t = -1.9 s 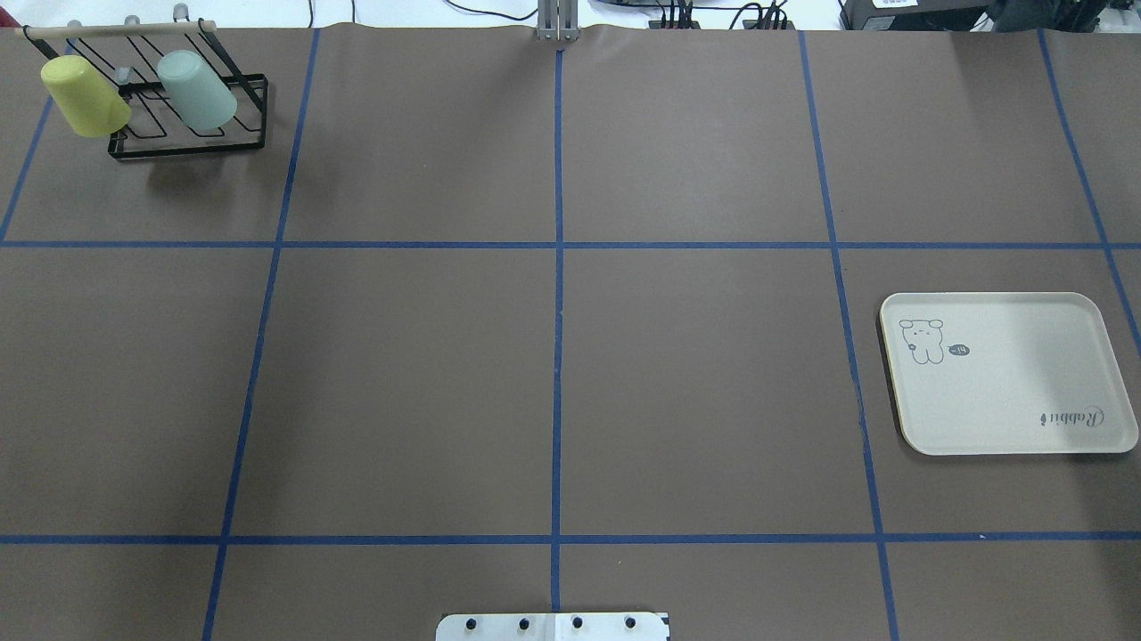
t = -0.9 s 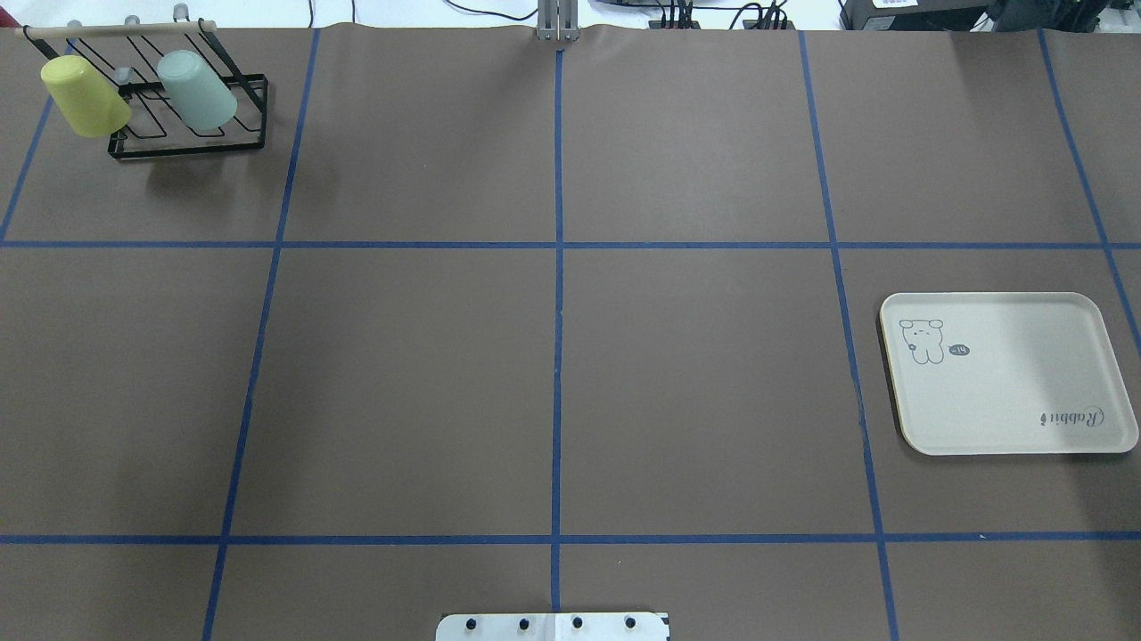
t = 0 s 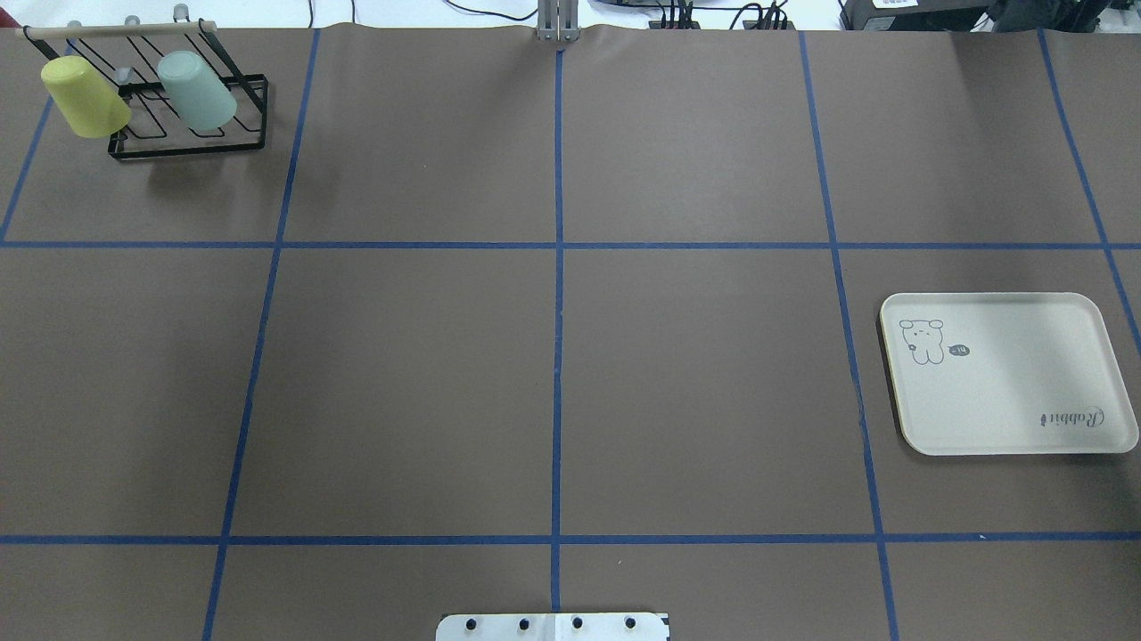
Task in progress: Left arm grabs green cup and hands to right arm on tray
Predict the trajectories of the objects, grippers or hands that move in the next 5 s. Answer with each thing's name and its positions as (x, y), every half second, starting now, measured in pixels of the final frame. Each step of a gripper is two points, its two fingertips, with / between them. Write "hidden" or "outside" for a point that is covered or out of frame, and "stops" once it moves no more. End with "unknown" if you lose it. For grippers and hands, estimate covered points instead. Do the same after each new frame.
pale green cup: (196, 89) (196, 89) (196, 89) (196, 89) (196, 89) (201, 89) (198, 91) (196, 91) (196, 90) (191, 84) (137, 34)
robot's left gripper: outside outside/(10, 58) (56, 26)/(132, 32) (114, 39)/(183, 45) (149, 51)/(213, 58) (161, 64)/(225, 72) (158, 68)/(221, 79) (158, 71)/(219, 82) (164, 74)/(215, 83) (163, 67)/(206, 75) (112, 21)/(155, 25)
robot's right gripper: outside (1052, 172)/(1113, 155) (976, 164)/(1038, 149) (964, 168)/(1026, 154) stops

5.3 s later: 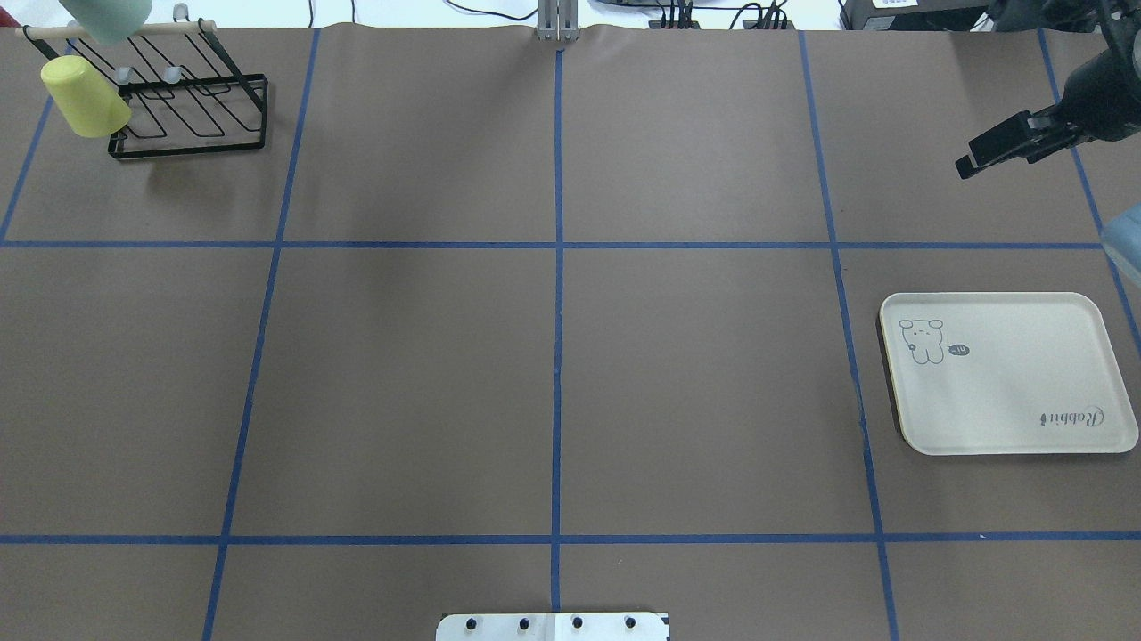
pale green cup: (102, 2) (72, 5) (132, 31) (194, 58) (256, 84) (347, 148) (431, 207) (451, 197) (461, 193) stops
robot's left gripper: outside outside outside (91, 18)/outside (225, 85)/(241, 50) (344, 192)/(361, 155) (400, 219)/(410, 163) (424, 213)/(431, 142) stops
robot's right gripper: (961, 170)/(1023, 156) (926, 162)/(990, 154) (823, 142)/(885, 159) (703, 128)/(748, 180) (662, 137)/(699, 198) (605, 131)/(640, 204) (578, 152)/(584, 233) (580, 180)/(570, 260) (571, 177)/(562, 259) (558, 172)/(557, 255) (555, 166)/(556, 250)

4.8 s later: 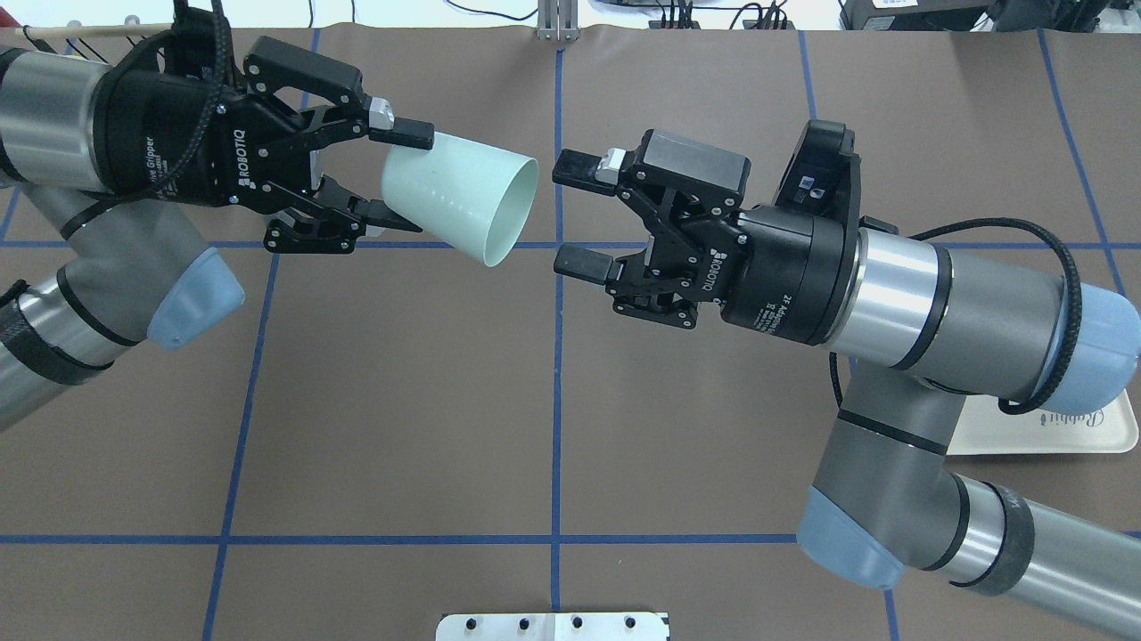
pale green cup: (462, 198) (462, 199) (464, 202) (472, 211) (477, 220) (482, 227) (488, 231) stops
robot's left gripper: (428, 216)/(436, 145) (429, 218)/(437, 148) (431, 219)/(439, 149) (441, 229)/(450, 160) (443, 237)/(454, 168) (450, 244)/(461, 176) (455, 247)/(467, 179) stops
robot's right gripper: (556, 168)/(556, 252) (553, 161)/(556, 248) (549, 150)/(554, 238) (524, 134)/(532, 219) (521, 131)/(529, 216) (521, 130)/(530, 213) (510, 136)/(520, 203) (501, 142)/(513, 201) (495, 156)/(507, 202) (492, 171)/(501, 202) (492, 174)/(500, 199)

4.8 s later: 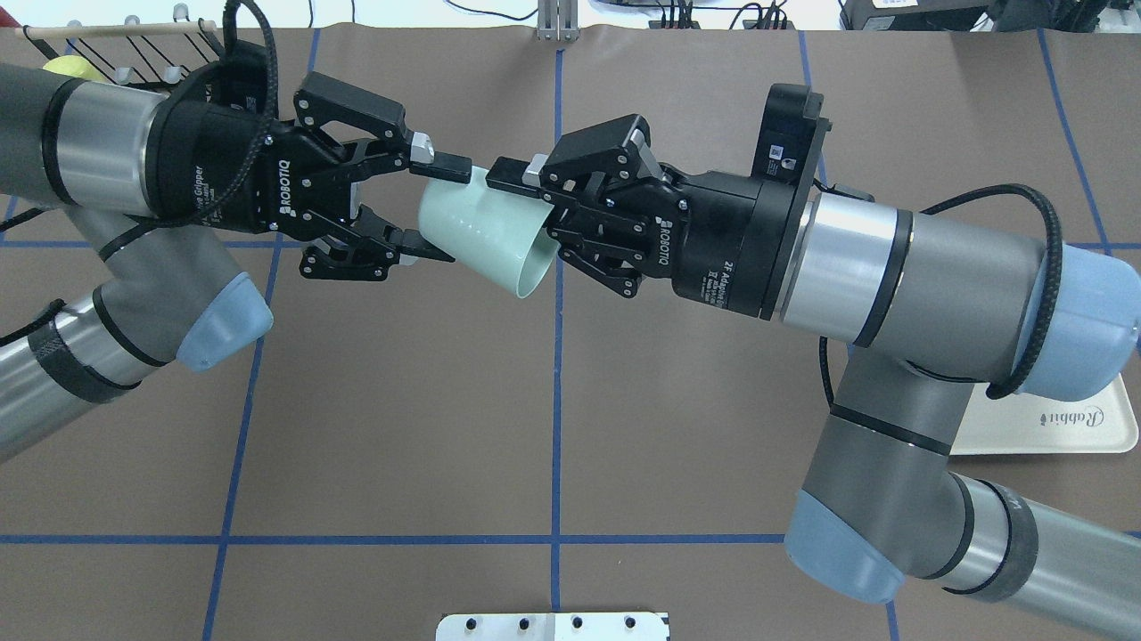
pale green cup: (494, 231) (494, 233) (527, 206) (611, 176) (713, 157) (833, 180) (948, 228) (1048, 275) (1062, 299) (1040, 316) (1010, 331)
robot's left gripper: (461, 246)/(473, 178) (462, 257)/(478, 182) (451, 277)/(481, 204) (447, 279)/(479, 208) (407, 240)/(441, 179) (345, 193)/(387, 153) (227, 155)/(276, 137) (50, 153)/(108, 169) outside outside outside
robot's right gripper: (493, 172)/(500, 198) (497, 183)/(499, 191) (521, 166)/(523, 171) (586, 132)/(588, 137) (703, 121)/(705, 124) (796, 146)/(799, 148) (927, 223)/(931, 224) (1007, 276)/(1011, 276) (1028, 303)/(1032, 303) (1004, 316)/(1008, 315) (967, 335)/(971, 335)

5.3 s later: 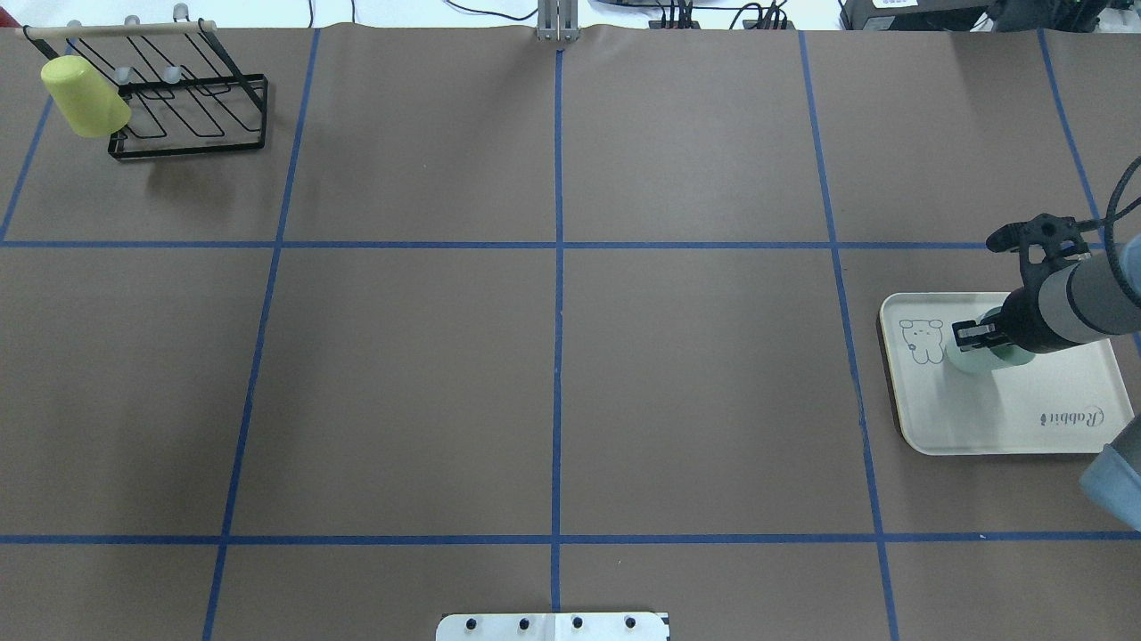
robot's right gripper: (961, 342)/(968, 341) (957, 334)/(1004, 328) (1029, 296)/(1106, 276) outside outside outside stops

